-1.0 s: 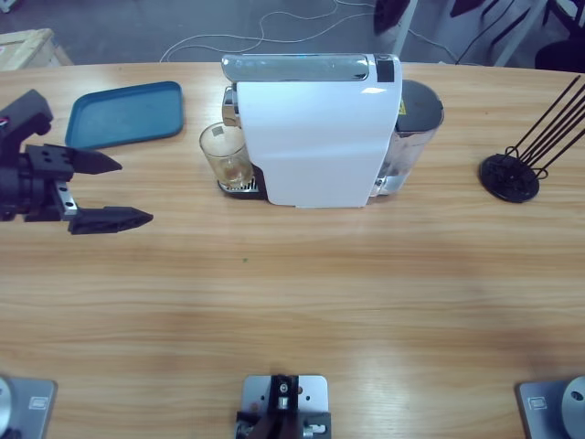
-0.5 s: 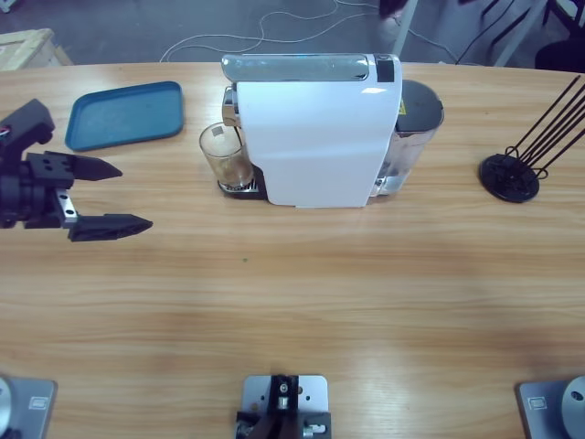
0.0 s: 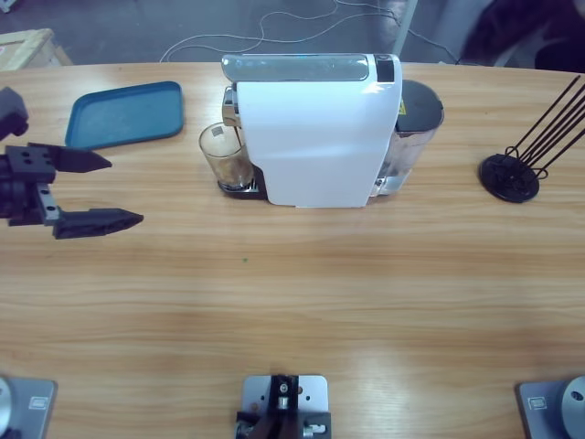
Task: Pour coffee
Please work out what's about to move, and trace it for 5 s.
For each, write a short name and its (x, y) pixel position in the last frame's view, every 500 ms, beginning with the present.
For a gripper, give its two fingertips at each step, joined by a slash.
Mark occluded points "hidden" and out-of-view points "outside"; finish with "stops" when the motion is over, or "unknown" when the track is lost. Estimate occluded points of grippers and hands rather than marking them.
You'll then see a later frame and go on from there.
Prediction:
left gripper: (144, 218)/(112, 165) (144, 214)/(111, 163) (144, 211)/(111, 160) (144, 211)/(111, 160) (144, 211)/(111, 160) (144, 211)/(111, 160) (150, 186)/(113, 133) (169, 173)/(142, 119) (193, 169)/(177, 119) (218, 163)/(203, 115) (229, 173)/(214, 126)
right gripper: (460, 60)/(519, 38) (460, 172)/(521, 140) (483, 188)/(538, 152) (479, 194)/(534, 156) (474, 209)/(528, 170) (477, 207)/(531, 167) (475, 205)/(528, 166) (489, 242)/(537, 193) (504, 264)/(547, 206) (509, 275)/(549, 214) (509, 275)/(549, 214)

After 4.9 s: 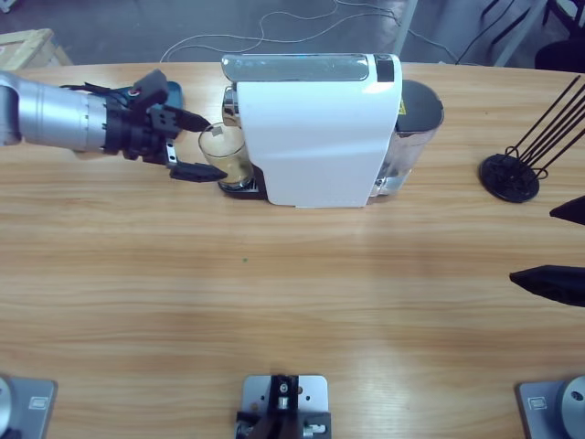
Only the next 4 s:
clear glass cup: (227, 155) (226, 155) (224, 152) (214, 150) (174, 138) (103, 87) (112, 95) stops
left gripper: (228, 175)/(213, 127) (234, 167)/(220, 122) (239, 160)/(228, 120) (230, 157)/(220, 122) (188, 140)/(175, 109) (118, 76)/(108, 64) (127, 84)/(119, 75) (101, 68)/(80, 58) (58, 90)/(27, 77)
right gripper: (509, 275)/(549, 214) (509, 276)/(549, 214) (509, 278)/(549, 215) (507, 277)/(548, 214) (505, 273)/(546, 209) (501, 272)/(543, 209) (493, 263)/(536, 202) (502, 243)/(548, 184) (542, 213)/(572, 164)

